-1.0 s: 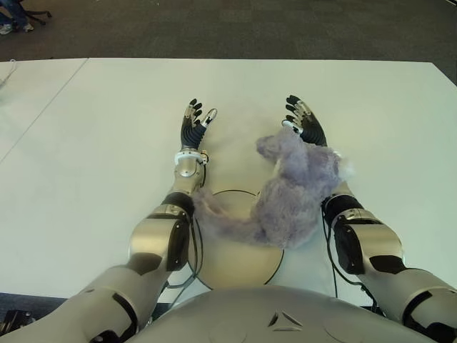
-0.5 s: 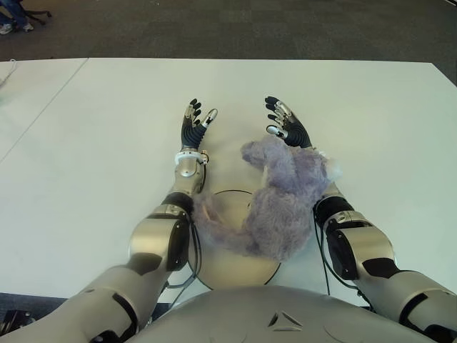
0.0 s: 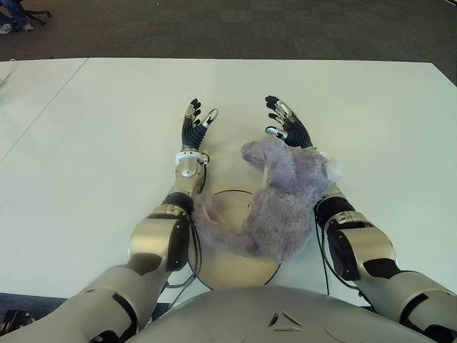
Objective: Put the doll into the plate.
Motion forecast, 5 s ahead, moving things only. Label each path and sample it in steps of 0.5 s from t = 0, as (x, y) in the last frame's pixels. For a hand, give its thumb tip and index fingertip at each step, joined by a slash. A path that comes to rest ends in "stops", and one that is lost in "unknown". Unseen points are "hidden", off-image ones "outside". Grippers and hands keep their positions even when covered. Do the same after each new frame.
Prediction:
purple plush bunny doll: (278, 201) (278, 201) (266, 209) (257, 217) (256, 218) (256, 218) (256, 219) (267, 214) (277, 209) (279, 207) (280, 207)
right robot hand: (266, 129)/(268, 96) (264, 131)/(268, 97) (245, 136)/(248, 101) (228, 140)/(231, 104) (226, 141)/(230, 104) (225, 142)/(229, 104) (224, 146)/(227, 105) (243, 141)/(240, 106) (277, 118)/(277, 90) (313, 86)/(322, 61) (318, 85)/(329, 61)

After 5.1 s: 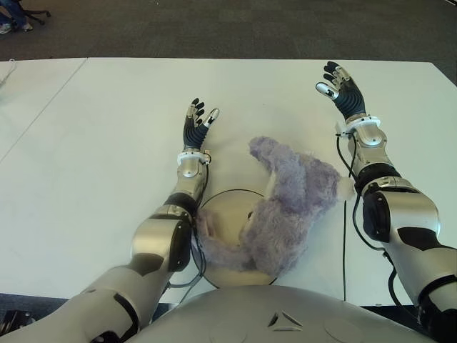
right robot hand: (317, 86)/(328, 62) (323, 89)/(334, 67) (310, 120)/(322, 104) (304, 120)/(321, 104) (306, 120)/(323, 105) (310, 121)/(330, 106) (309, 123)/(331, 107) (315, 121)/(333, 108) (320, 120)/(336, 109) (324, 119)/(337, 110) (325, 119)/(337, 111)

